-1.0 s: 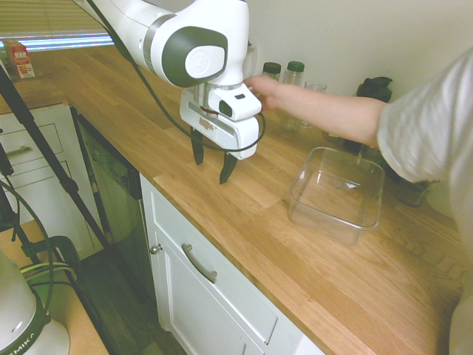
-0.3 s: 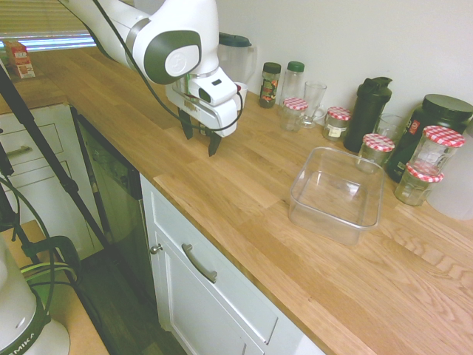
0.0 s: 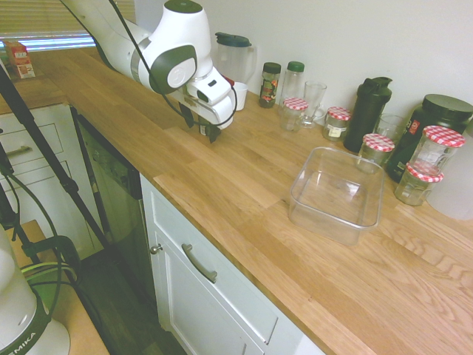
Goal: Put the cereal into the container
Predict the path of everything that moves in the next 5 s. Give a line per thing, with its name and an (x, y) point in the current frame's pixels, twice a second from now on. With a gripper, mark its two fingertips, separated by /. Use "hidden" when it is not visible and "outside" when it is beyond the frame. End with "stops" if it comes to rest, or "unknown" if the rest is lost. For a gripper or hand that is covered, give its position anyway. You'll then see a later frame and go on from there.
green can: (211, 120) (211, 120) (211, 120) (213, 118) (212, 118) (209, 117) (211, 113) (236, 102) (296, 93) (335, 112) (346, 146)
gripper: (212, 140)/(192, 126) (212, 123)/(190, 115) (218, 125)/(195, 119) (224, 122)/(202, 115) (223, 119)/(201, 113) (221, 119)/(200, 112) (217, 117)/(199, 109) (245, 90)/(225, 83) (308, 94)/(286, 87) (356, 118)/(331, 106) (362, 154)/(338, 138)

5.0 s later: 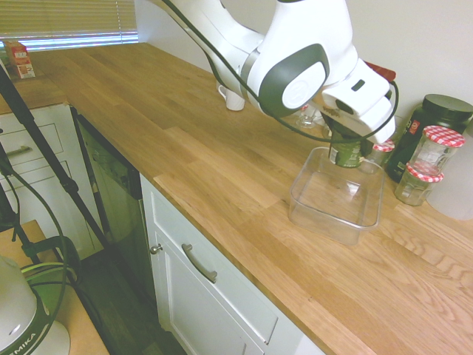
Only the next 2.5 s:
green can: (346, 146) (338, 174) (335, 186) stops
gripper: (362, 154)/(338, 138) (349, 184)/(327, 166) (347, 194)/(326, 176) (350, 195)/(326, 176) (340, 201)/(318, 180) (348, 162)/(326, 139)

